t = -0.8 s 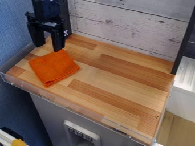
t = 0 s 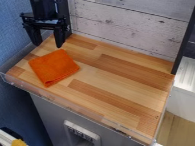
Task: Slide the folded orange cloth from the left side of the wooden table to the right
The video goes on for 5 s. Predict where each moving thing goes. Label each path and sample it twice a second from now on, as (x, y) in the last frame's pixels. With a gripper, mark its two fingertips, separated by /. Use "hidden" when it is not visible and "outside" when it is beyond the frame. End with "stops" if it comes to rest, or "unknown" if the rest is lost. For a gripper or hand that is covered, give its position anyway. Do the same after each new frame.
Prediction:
folded orange cloth: (54, 67) (54, 67) (54, 67) (54, 67) (55, 67) (60, 65) (80, 64) (92, 65) (103, 65) (109, 66) (112, 66)
black robot gripper: (37, 45)/(59, 48) (42, 48)/(59, 48) (47, 50)/(59, 49) (55, 60)/(60, 60) (59, 69)/(63, 68) (66, 66)/(69, 65) (84, 67)/(88, 67) (91, 63)/(100, 65) (98, 59)/(112, 64) (110, 51)/(128, 57) (126, 40)/(147, 46)

